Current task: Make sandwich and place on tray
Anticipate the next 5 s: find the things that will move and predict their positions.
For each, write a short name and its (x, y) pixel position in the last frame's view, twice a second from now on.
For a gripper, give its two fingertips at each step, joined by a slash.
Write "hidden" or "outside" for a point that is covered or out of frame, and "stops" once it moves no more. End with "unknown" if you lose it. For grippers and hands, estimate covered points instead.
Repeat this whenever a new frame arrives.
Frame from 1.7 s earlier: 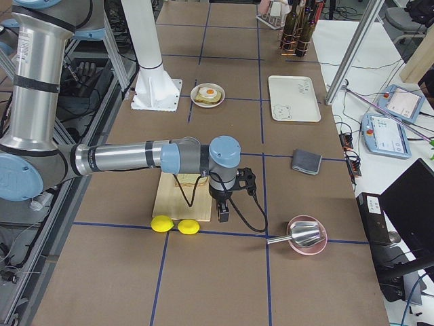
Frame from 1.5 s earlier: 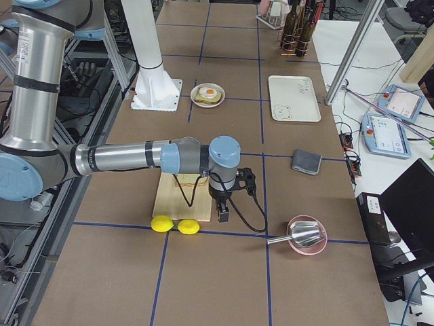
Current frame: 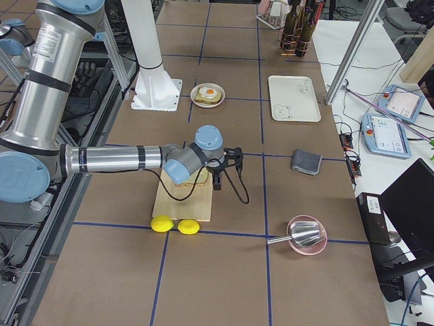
robot's right gripper: (219, 167)/(219, 187) (211, 171)/(211, 189) (202, 174)/(203, 188) (197, 176)/(198, 187) (195, 177)/(196, 185) (195, 180)/(195, 181) (195, 174)/(195, 174) (206, 149)/(206, 149) (221, 113)/(221, 114) (222, 89)/(222, 90) (215, 87)/(215, 88)

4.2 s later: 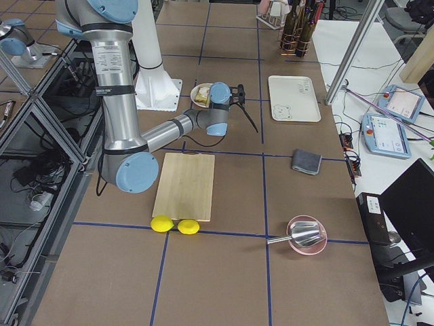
robot's left gripper: outside outside outside outside outside outside outside outside outside/(249, 0) (250, 18)/(244, 20) (233, 47)/(231, 49)
robot's right gripper: (223, 103)/(223, 103) (219, 86)/(219, 87) (214, 88)/(214, 89) (212, 93)/(212, 94) (211, 96)/(211, 97) (213, 94)/(213, 105) (230, 104)/(231, 118) (249, 138)/(252, 153) (261, 203)/(269, 224) (263, 216)/(269, 241) (262, 212)/(267, 237)

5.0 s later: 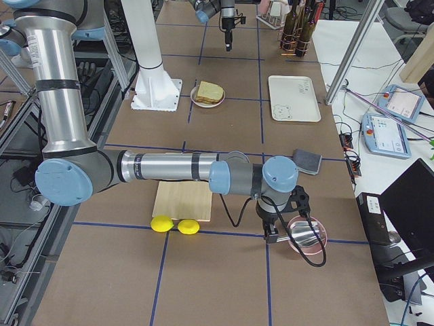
plain bread slice: (210, 91) (210, 91) (210, 91) (210, 91) (210, 91) (215, 89) (232, 82) (250, 74) (275, 77) (293, 82) (297, 88)
round white plate: (207, 95) (207, 95) (207, 95) (207, 95) (207, 95) (212, 93) (229, 86) (246, 79) (271, 80) (289, 84) (293, 92)
bread slice with fried egg: (208, 96) (208, 96) (208, 96) (208, 96) (208, 96) (213, 94) (230, 87) (247, 80) (272, 81) (290, 86) (294, 92)
robot's left gripper: (233, 47)/(231, 49) (221, 67)/(220, 69) (215, 79)/(215, 80) (212, 83)/(212, 84) (209, 84)/(209, 85) (209, 84)/(209, 84) (215, 78)/(215, 78) (241, 67)/(241, 68) (274, 67)/(274, 67) (289, 72)/(289, 73) (292, 78)/(292, 78)
robot's right gripper: (262, 212)/(267, 237) (258, 210)/(265, 234) (259, 204)/(265, 227) (258, 204)/(263, 227) (258, 204)/(263, 228) (258, 205)/(263, 228) (257, 205)/(262, 229) stops

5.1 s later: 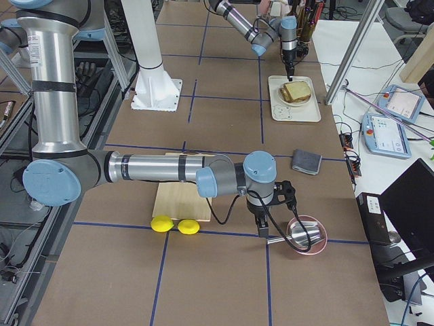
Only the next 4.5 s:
robot's left gripper: (291, 78)/(292, 80) (292, 73)/(293, 79) (285, 58)/(284, 63) (276, 30)/(272, 36) outside/(264, 3) outside outside outside stops
robot's right gripper: (257, 209)/(261, 232) (256, 208)/(261, 232) (240, 201)/(244, 224) (220, 205)/(224, 228) stops

